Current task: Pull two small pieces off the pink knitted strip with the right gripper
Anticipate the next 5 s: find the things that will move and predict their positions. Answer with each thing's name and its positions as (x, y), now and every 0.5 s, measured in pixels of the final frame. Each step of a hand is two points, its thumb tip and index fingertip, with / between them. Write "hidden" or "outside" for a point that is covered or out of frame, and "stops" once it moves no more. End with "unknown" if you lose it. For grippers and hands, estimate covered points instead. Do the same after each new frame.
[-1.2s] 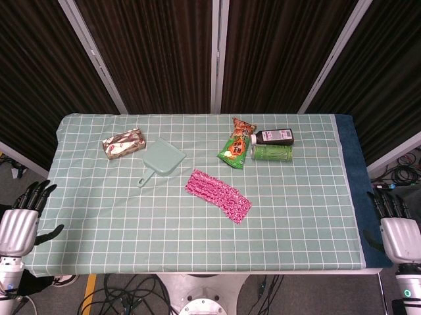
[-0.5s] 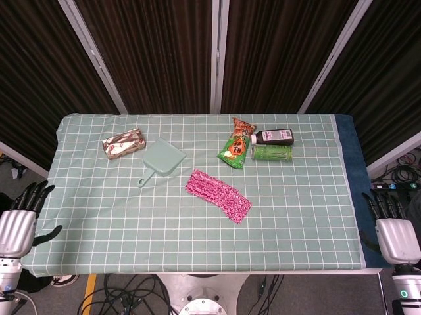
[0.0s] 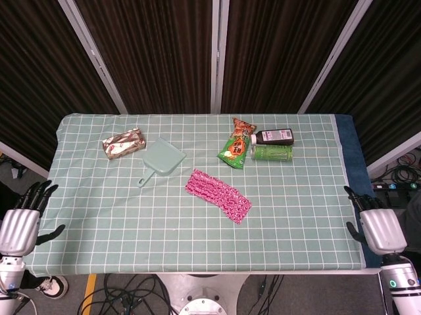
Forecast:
small pink patterned piece: (239, 209) (239, 209) (239, 209) (239, 209) (239, 209) (240, 208) (255, 206) (270, 206) (285, 207) stops
small pink patterned piece: (237, 208) (237, 208) (237, 208) (237, 208) (237, 208) (238, 207) (245, 206) stops
left robot hand: (64, 226)/(58, 186) (62, 226)/(55, 186) (58, 227)/(50, 186) (54, 227)/(45, 186) (52, 227)/(43, 186) (51, 227)/(41, 186) (53, 227)/(44, 186) (54, 227)/(46, 186) (56, 226)/(48, 186) (52, 226)/(43, 185) (51, 226)/(41, 185)
right robot hand: (347, 222)/(345, 186) (307, 221)/(289, 193) (285, 224)/(269, 201) (267, 224)/(254, 206) (255, 222)/(244, 204) (254, 221)/(243, 203) (268, 219)/(257, 200) (279, 218)/(268, 198) (288, 216)/(276, 196) (265, 217)/(253, 197) (262, 219)/(252, 200)

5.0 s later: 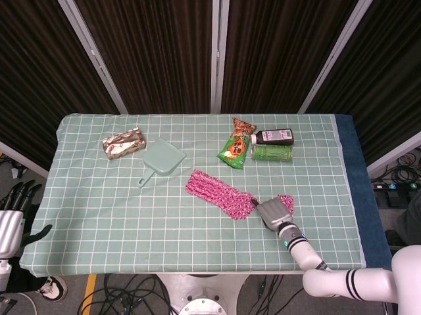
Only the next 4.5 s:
small pink patterned piece: (246, 206) (248, 213) (246, 224) (245, 226) (245, 226) (245, 226) (242, 229) (237, 237) (235, 240) (234, 242)
left robot hand: (51, 226)/(41, 185) (50, 224)/(39, 184) (47, 224)/(35, 182) (43, 222)/(30, 182) stops
right robot hand: (262, 219)/(252, 200) (264, 225)/(254, 209) (260, 235)/(249, 222) (253, 240)/(243, 228) (261, 232)/(251, 217) (264, 227)/(254, 211) (261, 231)/(250, 215) (254, 236)/(242, 221) (253, 230)/(241, 213) (255, 220)/(243, 201)

